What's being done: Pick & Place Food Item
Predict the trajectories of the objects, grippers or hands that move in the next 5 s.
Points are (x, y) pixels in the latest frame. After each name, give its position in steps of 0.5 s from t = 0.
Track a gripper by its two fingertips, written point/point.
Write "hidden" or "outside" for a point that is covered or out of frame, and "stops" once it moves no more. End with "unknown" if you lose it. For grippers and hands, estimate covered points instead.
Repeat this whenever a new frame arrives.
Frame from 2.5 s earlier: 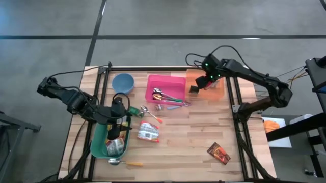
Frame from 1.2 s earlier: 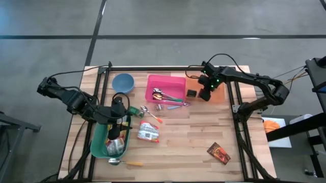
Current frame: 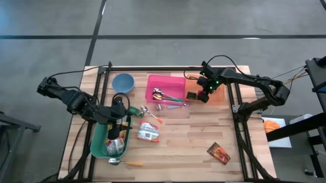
robot's left gripper: (133, 115)/(132, 128) (133, 113)/(132, 127) (134, 103)/(135, 115) stops
robot's right gripper: (197, 100)/(202, 93) (197, 99)/(202, 92) (197, 97)/(202, 90) (192, 97)/(197, 90) (191, 110)/(195, 102) (196, 125)/(201, 115) (206, 138)/(213, 129) (211, 145)/(221, 140) (212, 149)/(222, 145) (214, 154)/(221, 149) (214, 152)/(215, 151)

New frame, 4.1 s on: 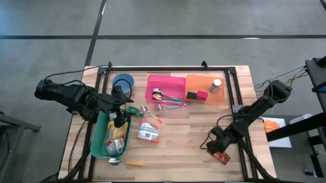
brown and orange food packet: (219, 154) hidden hidden (186, 140) (178, 136) (167, 128) (162, 124) (160, 122) stops
robot's left gripper: (134, 102)/(136, 113) (134, 102)/(136, 113) (134, 102)/(136, 113) (141, 105)/(144, 114) (146, 110)/(149, 118) (147, 111)/(150, 119) (156, 116)/(158, 125) (160, 117)/(163, 125) (160, 121)/(161, 121) (159, 121)/(159, 121) (156, 123)/(156, 123)
robot's right gripper: (214, 151)/(223, 146) (214, 154)/(220, 150) (212, 149)/(213, 149) (194, 145)/(195, 144) (178, 133)/(178, 133) (168, 125)/(168, 125) (163, 121)/(163, 120) (162, 120)/(162, 119) (162, 120)/(162, 120) (162, 127)/(163, 123) (160, 134)/(164, 122)

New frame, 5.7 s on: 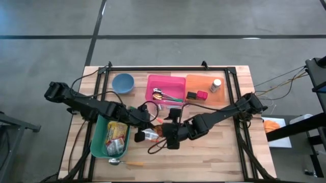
brown and orange food packet: (160, 130) (158, 132) (156, 132) (154, 132) (155, 129) (160, 124) (171, 115) (192, 100) (204, 94) (210, 91) (213, 91)
robot's left gripper: (154, 127)/(154, 127) (153, 131)/(153, 131) (154, 132)/(154, 132) (154, 133)/(154, 133) (155, 133)/(155, 133) (157, 124)/(157, 126) (155, 120)/(156, 129) (148, 117)/(148, 127) stops
robot's right gripper: (163, 134)/(165, 120) (161, 137)/(162, 123) (157, 137)/(158, 124) (157, 133)/(158, 127) (158, 128)/(158, 128) (159, 130)/(159, 130) (170, 117)/(170, 117) (190, 102)/(190, 102) (206, 93)/(206, 93) (214, 89)/(214, 89) (218, 89)/(218, 89)

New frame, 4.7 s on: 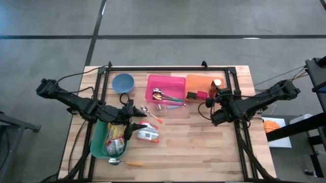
robot's left gripper: (147, 116)/(147, 126) (147, 116)/(147, 126) (147, 116)/(147, 126) (147, 116)/(147, 126) (147, 116)/(147, 126) (147, 116)/(147, 126) (147, 116)/(147, 126) (146, 117)/(146, 126) (144, 117)/(145, 127) (145, 121)/(145, 131) (146, 124)/(147, 133)
robot's right gripper: (216, 88)/(216, 88) (218, 90)/(218, 90) (213, 91)/(213, 91) (216, 92)/(217, 92) (218, 93)/(218, 93) (216, 95)/(217, 95) (213, 96)/(219, 94) (209, 95)/(216, 93) (204, 98)/(210, 95) (189, 111)/(194, 107) (174, 125)/(178, 119)

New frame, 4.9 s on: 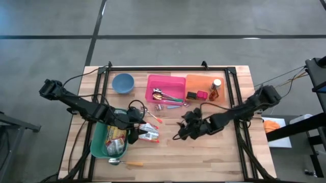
robot's left gripper: (146, 124)/(147, 132) (147, 124)/(149, 133) (149, 123)/(149, 132) (156, 125)/(155, 134) (156, 125)/(155, 133) (155, 125)/(154, 133) (155, 126)/(155, 130) (155, 128)/(155, 128) (155, 127)/(155, 127) (152, 126)/(152, 126) (148, 123)/(148, 123)
robot's right gripper: (177, 122)/(181, 117) (170, 127)/(173, 120) (177, 122)/(181, 115) (181, 123)/(184, 116) (183, 123)/(187, 116) stops

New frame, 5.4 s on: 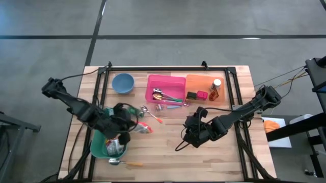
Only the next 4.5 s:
silver and red snack bag: (140, 127) (128, 135) (117, 142) (116, 144) (115, 147) stops
robot's left gripper: (137, 123)/(137, 123) (123, 126)/(123, 126) (113, 137)/(113, 137) (110, 147)/(110, 147) (109, 151)/(109, 151) (111, 152)/(111, 152) (114, 153)/(114, 153) (115, 154)/(115, 155) (114, 152)/(116, 156) (112, 151)/(115, 156)

